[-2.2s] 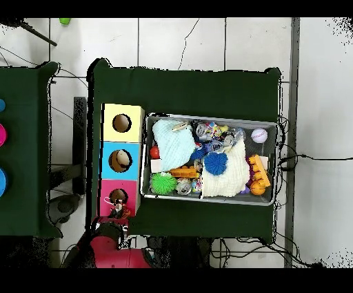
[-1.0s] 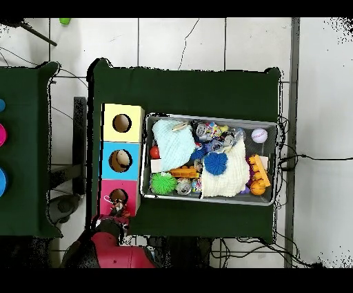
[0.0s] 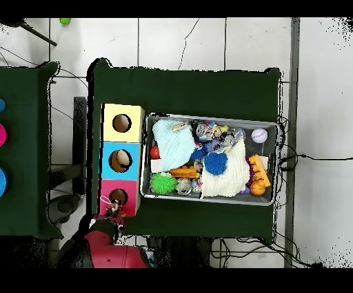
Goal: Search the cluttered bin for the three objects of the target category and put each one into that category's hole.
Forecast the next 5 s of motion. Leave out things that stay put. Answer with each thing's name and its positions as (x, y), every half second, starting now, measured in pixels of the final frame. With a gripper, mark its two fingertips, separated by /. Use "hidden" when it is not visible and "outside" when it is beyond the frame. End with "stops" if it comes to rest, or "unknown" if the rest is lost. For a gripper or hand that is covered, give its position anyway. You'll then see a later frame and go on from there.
brown plush toy with white loop: (114, 208) (113, 203) (115, 199) (118, 197) stops
gripper: (116, 210)/(116, 210) (113, 205)/(113, 205) (117, 201)/(117, 201) (122, 196)/(122, 196) (123, 195)/(123, 195) (117, 194)/(126, 196) (116, 194)/(125, 196) (118, 197)/(118, 197) (116, 195)/(116, 195) (128, 193)/(128, 193) (168, 189)/(168, 189)

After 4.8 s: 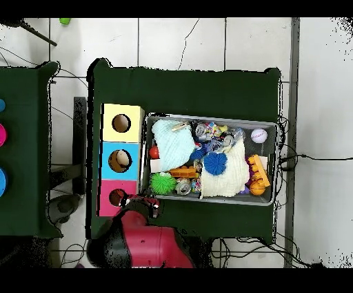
gripper: (154, 190)/(154, 190) (177, 188)/(189, 190) (178, 176)/(190, 178) (184, 158)/(196, 160) (191, 140)/(203, 142) (190, 129)/(203, 130) (194, 118)/(206, 118) (214, 114)/(226, 115) (218, 123)/(230, 122) (210, 126)/(222, 125) (210, 125)/(221, 124)

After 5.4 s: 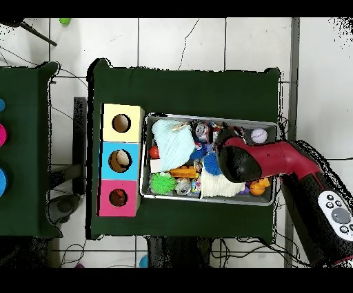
gripper: (214, 122)/(225, 122) (216, 121)/(227, 121) (217, 121)/(228, 121) (220, 118)/(231, 118) (223, 117)/(234, 117) (217, 120)/(227, 119) (216, 121)/(227, 119) (217, 121)/(227, 119) (223, 123)/(234, 122) (224, 129)/(234, 127) (218, 133)/(228, 131)

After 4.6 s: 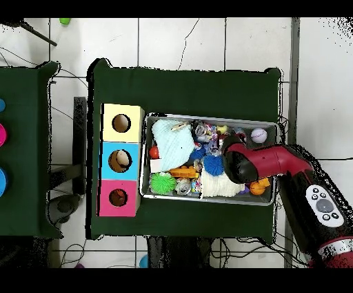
small yellow plush toy: (222, 130) (220, 132) (220, 132) (220, 131) (220, 131) (221, 132) (225, 141) (219, 149) (181, 161) (155, 180) (146, 195)
gripper: (222, 131)/(232, 129) (217, 133)/(227, 132) (217, 134)/(227, 133) (217, 130)/(226, 130) (221, 129)/(221, 129) (222, 131)/(222, 131) (228, 141)/(229, 141) (214, 150)/(215, 150) (174, 162)/(174, 162) (154, 181)/(155, 181) (150, 197)/(150, 197)

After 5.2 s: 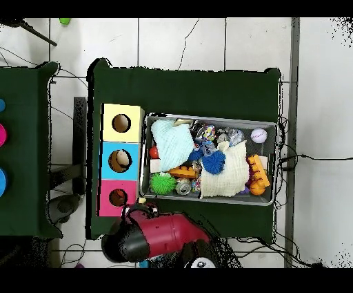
small yellow plush toy: (142, 202) (122, 211) (116, 214) (114, 215) (114, 215) (114, 215) (118, 211) (124, 206) (126, 201) (124, 199) (121, 196)
gripper: (144, 201)/(145, 201) (125, 210)/(126, 210) (116, 215)/(117, 215) (116, 214)/(117, 214) (116, 214)/(117, 214) (116, 214)/(117, 214) (119, 213)/(120, 213) (128, 205)/(129, 205) (128, 201)/(129, 201) (126, 198)/(126, 198) (122, 196)/(123, 196)

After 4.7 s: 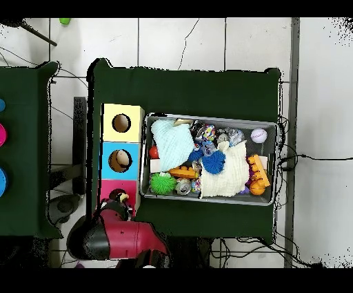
gripper: (125, 197)/(125, 197) (121, 194)/(122, 195) (120, 192)/(120, 192) (117, 193)/(125, 195) (116, 193)/(125, 195) (116, 194)/(123, 196) (118, 194)/(118, 194) (111, 191)/(122, 193) (110, 188)/(121, 190) (109, 186)/(120, 189) (114, 188)/(114, 188)

